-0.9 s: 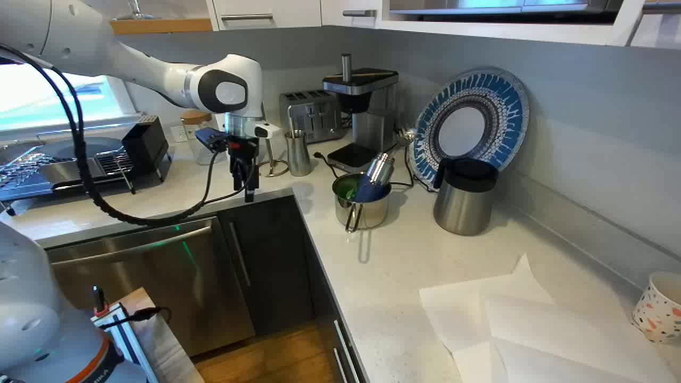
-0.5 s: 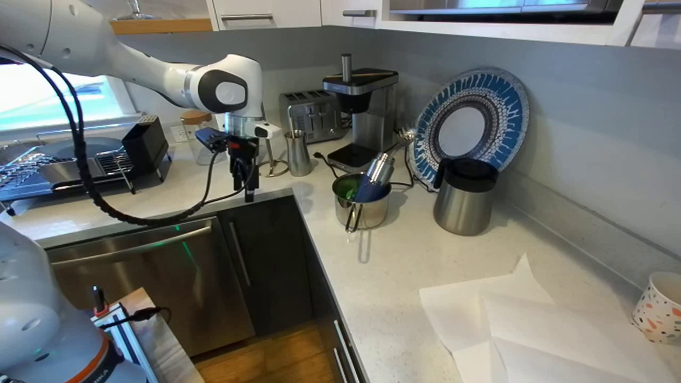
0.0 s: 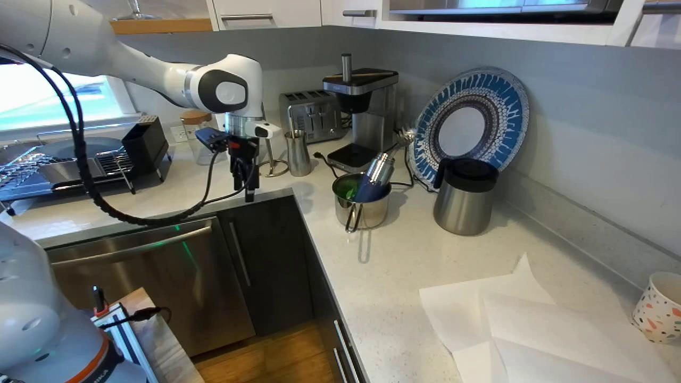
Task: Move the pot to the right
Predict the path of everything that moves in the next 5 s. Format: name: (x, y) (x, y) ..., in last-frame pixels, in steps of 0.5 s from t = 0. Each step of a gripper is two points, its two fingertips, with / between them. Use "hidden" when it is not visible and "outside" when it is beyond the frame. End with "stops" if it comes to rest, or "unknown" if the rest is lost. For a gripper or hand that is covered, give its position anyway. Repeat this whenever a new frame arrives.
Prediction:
gripper: (251, 202)/(239, 191) (277, 180)/(262, 172) (304, 169)/(281, 165) (309, 169)/(286, 165) (320, 167)/(294, 164) (335, 174)/(309, 171) (347, 184)/(321, 181) (342, 193)/(327, 191) (338, 194)/(336, 194) (338, 194)/(337, 194) (341, 190)/(340, 190)

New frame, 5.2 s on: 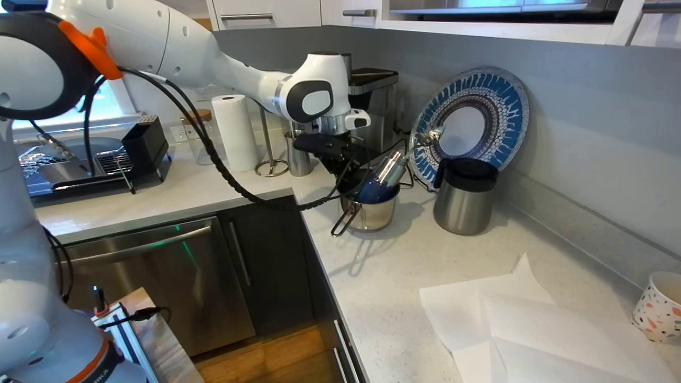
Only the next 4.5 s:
steel pot with handle: (368, 203) (381, 213) (401, 228) (412, 250) (419, 271) (423, 281) stops
blue and steel bottle: (382, 181) (397, 189) (420, 206) (432, 232) (439, 257) (444, 269) stops
steel pasta spoon: (397, 162) (419, 168) (451, 183) (475, 208) (491, 234) (494, 248) (495, 255) (492, 253) stops
green item: hidden (375, 199) (396, 213) (409, 233) (417, 252) (421, 262) (423, 263) (419, 262) (416, 260) (414, 260)
gripper: (345, 188)/(344, 188) (359, 194)/(358, 193) (378, 207)/(377, 206) (389, 223)/(388, 222) (401, 242)/(399, 241) (403, 253)/(402, 251) (412, 247)/(407, 242) (408, 233)/(391, 215) (368, 223)/(351, 203) (333, 235)/(319, 213)

